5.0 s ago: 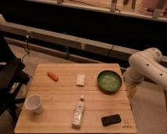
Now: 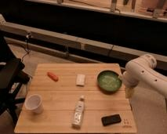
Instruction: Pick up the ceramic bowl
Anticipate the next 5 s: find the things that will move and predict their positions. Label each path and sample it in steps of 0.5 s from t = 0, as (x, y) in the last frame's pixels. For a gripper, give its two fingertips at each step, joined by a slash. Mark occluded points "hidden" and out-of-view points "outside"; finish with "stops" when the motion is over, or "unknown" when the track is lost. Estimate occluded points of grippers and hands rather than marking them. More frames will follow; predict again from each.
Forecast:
robot's right gripper: (127, 98)/(120, 79) (127, 98)/(119, 80) (126, 98)/(118, 80) (125, 97)/(116, 80) (125, 97)/(116, 80) (124, 97)/(115, 80) (124, 97)/(114, 81) stops

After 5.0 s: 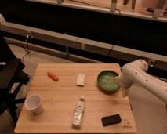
robot's right gripper: (124, 97)/(113, 81) (123, 96)/(113, 81) (123, 96)/(113, 81) (123, 96)/(113, 81) (123, 96)/(113, 81) (123, 96)/(113, 81) (123, 96)/(113, 81) (122, 96)/(113, 81) (122, 95)/(112, 81) (122, 95)/(112, 81) (120, 93)/(114, 84)

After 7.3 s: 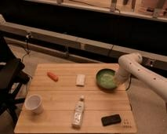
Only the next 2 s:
robot's right gripper: (122, 92)/(111, 80) (123, 94)/(111, 81) (122, 95)/(111, 83) (118, 95)/(110, 87) (114, 92)/(112, 91)

